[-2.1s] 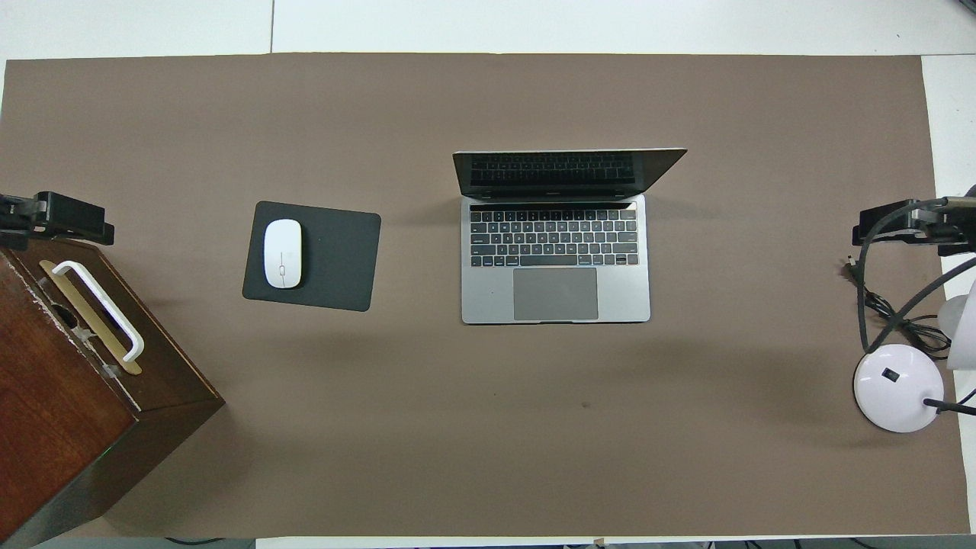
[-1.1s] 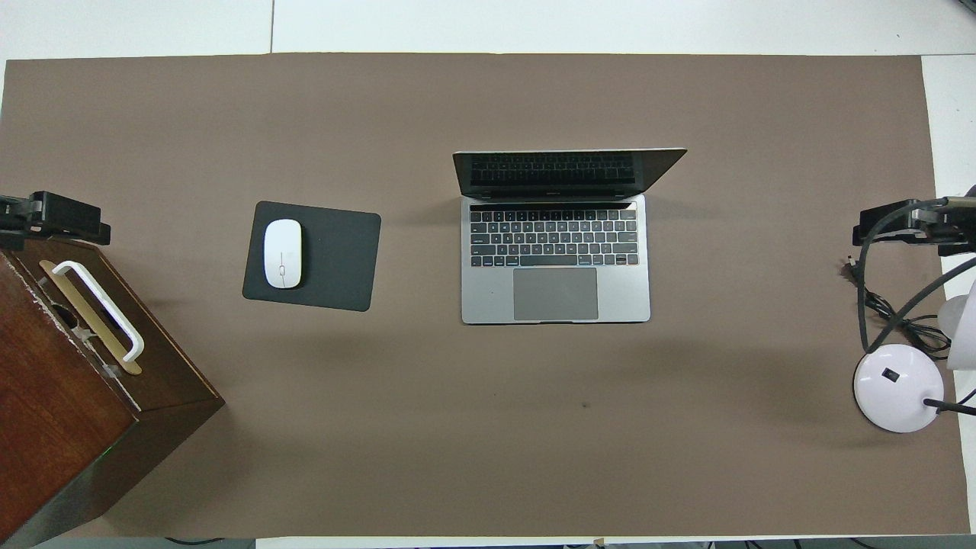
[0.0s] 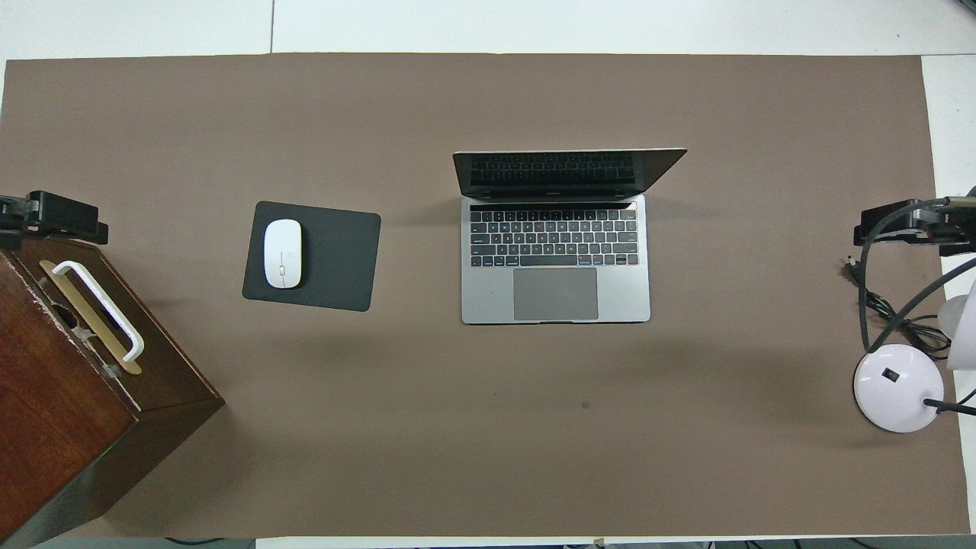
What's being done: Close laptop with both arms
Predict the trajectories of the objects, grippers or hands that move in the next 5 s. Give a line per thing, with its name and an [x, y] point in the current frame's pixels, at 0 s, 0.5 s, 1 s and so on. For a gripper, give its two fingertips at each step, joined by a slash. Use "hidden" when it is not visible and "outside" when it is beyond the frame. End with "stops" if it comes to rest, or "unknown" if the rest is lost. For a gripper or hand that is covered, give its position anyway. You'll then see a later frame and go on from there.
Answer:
robot's left gripper: [97, 232]/[15, 239] [96, 233]/[23, 239] [68, 235]/[66, 235] [98, 234]/[98, 234] [178, 232]/[177, 232] [245, 247]/[244, 247] [321, 268]/[321, 267] [387, 286]/[387, 286] [437, 297]/[437, 297] [456, 302]/[455, 302] [469, 301]/[468, 301]
robot's right gripper: [941, 244]/[861, 235] [946, 245]/[865, 235] [942, 244]/[875, 236] [905, 240]/[903, 240] [921, 198]/[920, 198] [807, 121]/[806, 121] [740, 116]/[739, 116] [738, 97]/[738, 97] [705, 77]/[704, 77] [675, 68]/[674, 68] [636, 67]/[635, 67]

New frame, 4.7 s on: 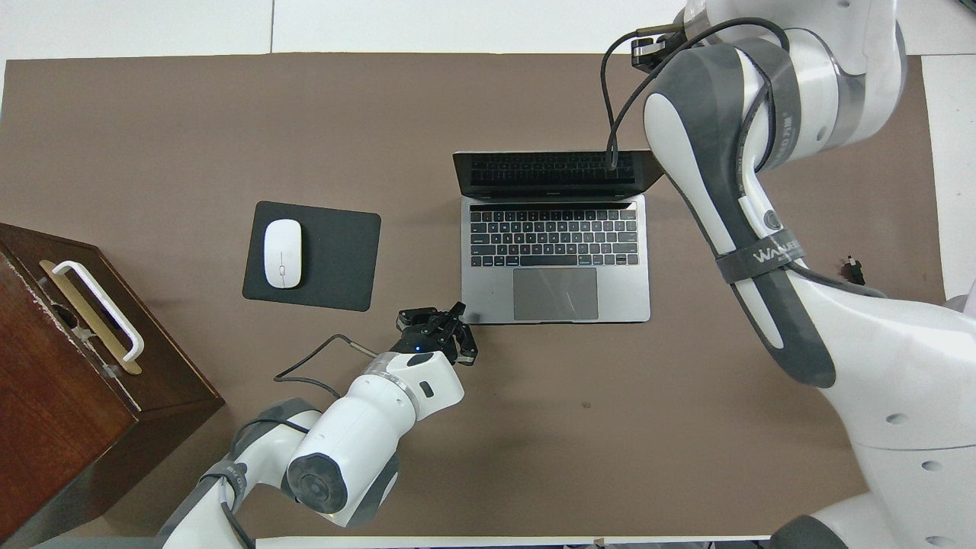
silver laptop: [558, 235] [558, 235] [558, 235] [558, 235] [558, 235] [558, 235] [558, 248] [558, 258] stops
robot's right gripper: [660, 68]/[660, 68] [613, 71]/[612, 71] [576, 78]/[575, 78] [552, 90]/[552, 90] [550, 106]/[549, 106] [548, 128]/[548, 128] [550, 164]/[549, 164] [554, 220]/[553, 220] [558, 244]/[557, 244] [557, 259]/[556, 259] [557, 269]/[557, 269]

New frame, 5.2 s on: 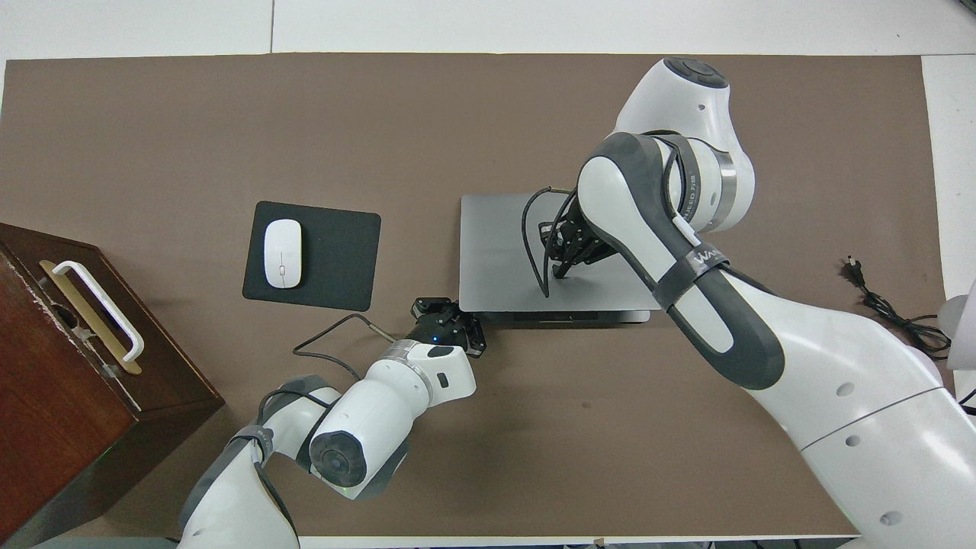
robot's left gripper: [473, 296]/[472, 296] [473, 296]/[472, 296] [473, 296]/[472, 296] [472, 296]/[472, 296] [472, 296]/[472, 296] [471, 295]/[471, 295] [464, 300]/[463, 300] [455, 314]/[455, 313] [414, 344]/[413, 344] [348, 337]/[348, 337] [235, 312]/[232, 311]
robot's right gripper: [555, 278]/[554, 278] [552, 284]/[552, 284] [555, 280]/[554, 280] [613, 252]/[613, 252] [733, 229]/[717, 230] [902, 243]/[840, 246] [964, 262]/[881, 262] [936, 296]/[856, 287] [933, 298]/[853, 287] [930, 286]/[851, 276] [923, 277]/[846, 267]

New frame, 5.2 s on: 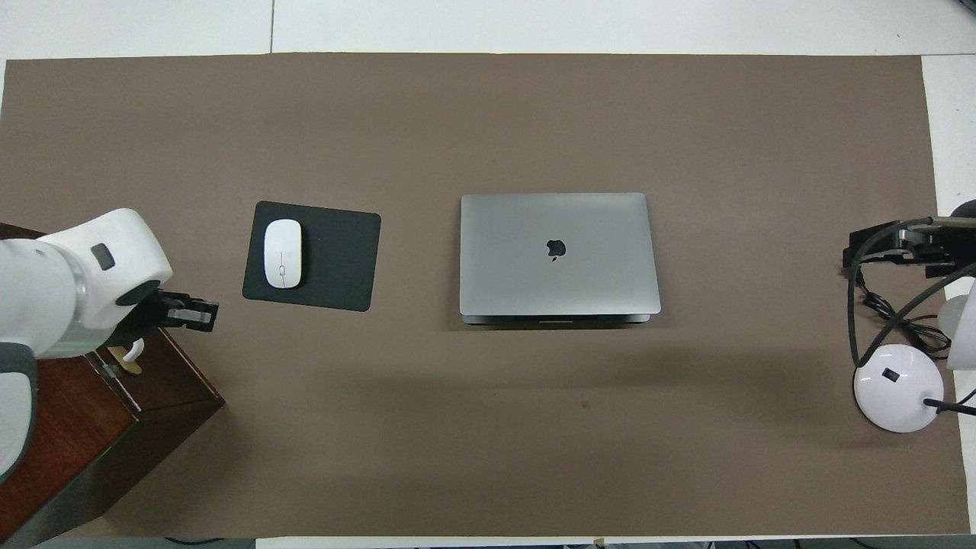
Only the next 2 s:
robot's left gripper: [203, 306]/[182, 302] [134, 289]/[58, 290] [86, 256]/[5, 261] [74, 219]/outside [103, 233]/[26, 239]
robot's right gripper: [928, 264]/[850, 254] [945, 256]/[865, 246] [957, 256]/[874, 247] stops

